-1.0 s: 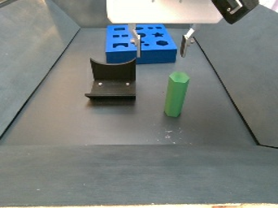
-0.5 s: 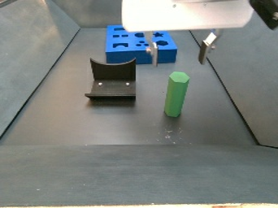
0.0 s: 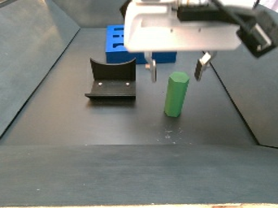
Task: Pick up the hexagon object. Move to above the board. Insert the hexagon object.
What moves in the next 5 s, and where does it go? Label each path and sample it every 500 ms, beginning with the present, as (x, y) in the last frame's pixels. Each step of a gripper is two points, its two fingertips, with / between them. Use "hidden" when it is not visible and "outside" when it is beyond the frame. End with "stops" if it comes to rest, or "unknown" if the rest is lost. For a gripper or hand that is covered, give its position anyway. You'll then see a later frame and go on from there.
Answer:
green hexagonal peg: (176, 94) (185, 94) (186, 95) (186, 95) (187, 92) (198, 79) (208, 57) (220, 29) (216, 1) hidden hidden
gripper: (157, 81)/(194, 80) (178, 93)/(195, 92) (177, 92)/(193, 92) (179, 93)/(195, 92) (181, 89)/(198, 88) (189, 75)/(209, 74) (199, 53)/(222, 52) (211, 18)/(238, 18) outside outside outside

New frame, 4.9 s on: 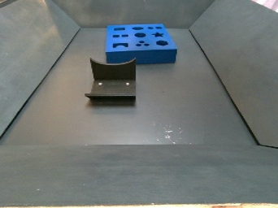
green hexagonal peg: hidden hidden hidden hidden hidden hidden (160, 17) (161, 24) (163, 27) (164, 28) (165, 30)
gripper: outside outside outside outside outside outside (152, 15)/(164, 16) (155, 20)/(167, 20) (158, 24)/(170, 23) (159, 24)/(170, 24) (159, 27)/(171, 27)

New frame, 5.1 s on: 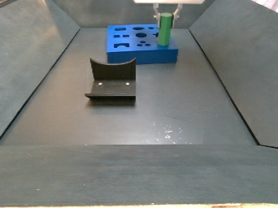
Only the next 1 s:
green hexagonal peg: (165, 31) (164, 38) (163, 43)
gripper: (159, 28)/(171, 28) (159, 36)/(170, 36) (158, 39)/(169, 40)

